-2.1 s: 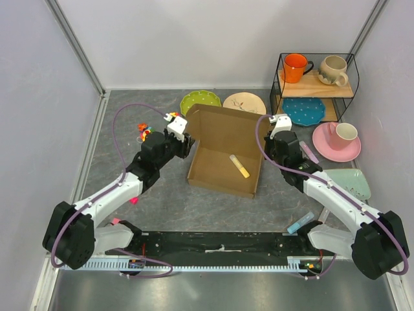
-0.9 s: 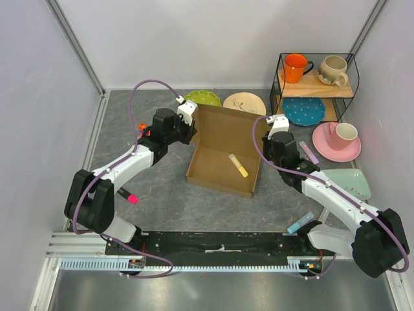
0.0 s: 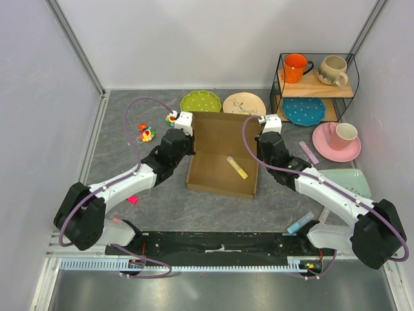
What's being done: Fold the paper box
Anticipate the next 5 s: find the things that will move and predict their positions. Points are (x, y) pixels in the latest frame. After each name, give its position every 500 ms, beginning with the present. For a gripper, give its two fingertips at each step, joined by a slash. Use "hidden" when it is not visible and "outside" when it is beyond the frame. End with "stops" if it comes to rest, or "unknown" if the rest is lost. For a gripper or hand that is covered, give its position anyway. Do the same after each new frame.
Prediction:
brown cardboard box: (225, 155) (225, 157) (225, 161) (224, 165) (224, 169) (224, 173) (224, 177) (220, 181) (216, 182) (215, 183) (213, 185)
robot's left gripper: (194, 138)/(194, 138) (195, 141)/(195, 141) (196, 143)/(196, 143) (195, 150)/(195, 150) (193, 155)/(193, 155) (190, 159)/(190, 159) (189, 160)/(189, 160) (187, 167)/(188, 167) (173, 175)/(175, 175) (154, 167)/(156, 167) (181, 147)/(196, 146)
robot's right gripper: (262, 145)/(262, 145) (261, 146)/(261, 146) (260, 148)/(260, 148) (260, 154)/(260, 154) (259, 159)/(259, 159) (260, 178)/(268, 179) (268, 165)/(280, 167) (272, 143)/(286, 147) (239, 157)/(251, 156) (222, 178)/(231, 174) (240, 166)/(260, 165)

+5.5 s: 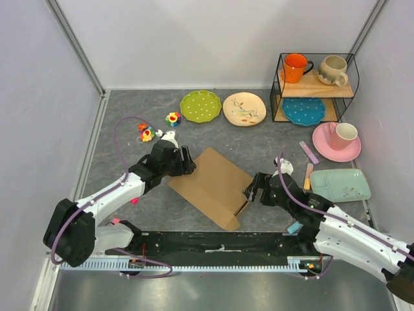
brown cardboard box: (212, 187) (216, 184) (220, 180) (223, 176) (224, 178) stops
robot's left gripper: (181, 167)/(195, 166) (186, 179)/(194, 177) (179, 177)/(189, 173) (191, 169)/(196, 167) (188, 170)/(197, 166) (191, 177)/(193, 176) (182, 168)/(188, 166) (178, 177)/(178, 177) (184, 179)/(184, 179) (184, 182)/(184, 182) (187, 180)/(187, 180)
robot's right gripper: (244, 191)/(263, 194) (244, 187)/(260, 190) (242, 163)/(259, 166) (247, 168)/(255, 170) (248, 170)/(262, 174) (252, 178)/(257, 179) (252, 166)/(268, 170) (268, 182)/(268, 182) (261, 186)/(261, 186) stops

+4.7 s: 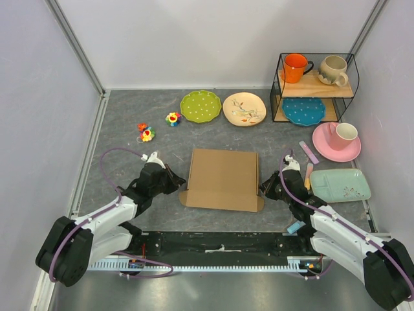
brown cardboard box: (223, 180) (225, 181) (229, 179) (230, 166) (229, 161) (229, 161) (229, 163) (228, 167) (226, 163) (226, 148) (227, 147)
robot's left gripper: (184, 180)/(184, 180) (190, 183)/(190, 183) (192, 181)/(192, 181) (192, 168)/(192, 168) (194, 145)/(194, 145) (192, 149)/(192, 149) (190, 163)/(190, 163) (190, 171)/(190, 171) (189, 160)/(189, 160) (192, 138)/(192, 138) (191, 136)/(191, 136)
robot's right gripper: (259, 186)/(259, 186) (260, 187)/(260, 187) (265, 181)/(265, 181) (268, 166)/(268, 166) (264, 172)/(264, 172) (266, 168)/(266, 168) (268, 161)/(268, 161) (267, 162)/(270, 164) (262, 160)/(266, 162) (259, 164)/(264, 167) (262, 159)/(268, 162)

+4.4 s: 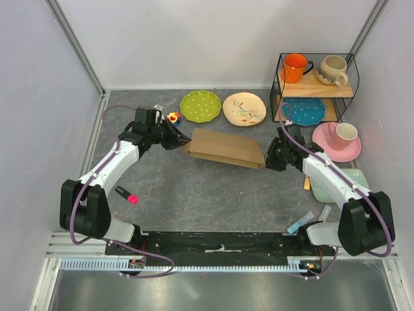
brown cardboard box: (226, 148) (227, 148) (227, 153) (227, 157) (228, 148) (229, 147) (225, 178) (223, 186) stops
robot's left gripper: (191, 141)/(191, 141) (192, 136)/(192, 136) (187, 147)/(189, 145) (188, 167)/(191, 165) (190, 158)/(192, 156) (188, 150)/(190, 147) (176, 182)/(181, 179) (178, 169)/(184, 165) (187, 178)/(187, 178) (178, 165)/(182, 162) (179, 184)/(179, 184)
robot's right gripper: (260, 163)/(265, 166) (261, 161)/(266, 164) (264, 156)/(270, 159) (262, 161)/(271, 165) (262, 148)/(271, 153) (269, 140)/(278, 144) (268, 177)/(278, 181) (254, 167)/(265, 171) (254, 177)/(254, 177) (257, 168)/(266, 171) (263, 183)/(263, 183)

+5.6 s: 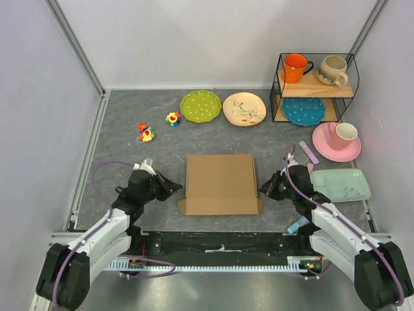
brown cardboard box: (221, 185) (222, 181) (223, 178) (226, 172) (224, 173) (223, 172) stops
robot's left gripper: (181, 186)/(181, 186) (183, 187)/(183, 187) (185, 188)/(185, 188) (187, 172)/(187, 172) (186, 164)/(186, 164) (164, 151)/(171, 147) (157, 150)/(164, 148) (162, 152)/(167, 150) (170, 152)/(178, 153) (173, 154)/(179, 157) (175, 155)/(179, 158)
robot's right gripper: (257, 189)/(257, 189) (255, 190)/(255, 190) (259, 184)/(259, 184) (263, 154)/(263, 154) (261, 171)/(261, 171) (277, 160)/(287, 163) (267, 164)/(280, 164) (266, 162)/(273, 161) (265, 161)/(271, 160) stops

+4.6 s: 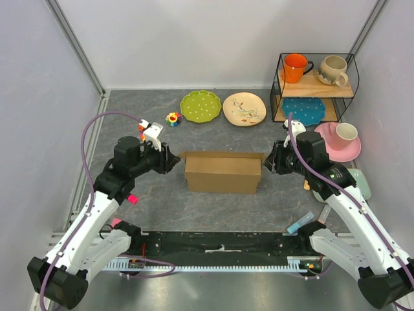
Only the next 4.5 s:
robot's left gripper: (174, 155)/(179, 158) (178, 156)/(178, 156) (178, 157)/(178, 157) (179, 156)/(179, 156) (179, 156)/(179, 156) (183, 154)/(183, 154) (184, 154)/(184, 154) (181, 157)/(181, 157) (180, 157)/(180, 157) (181, 163)/(181, 163)
robot's right gripper: (263, 162)/(269, 161) (263, 162)/(269, 162) (265, 162)/(269, 161) (260, 160)/(260, 160) (259, 158)/(259, 158) (261, 159)/(261, 159) (260, 159)/(260, 159) (258, 160)/(258, 160) (257, 160)/(257, 160) (257, 164)/(258, 164)

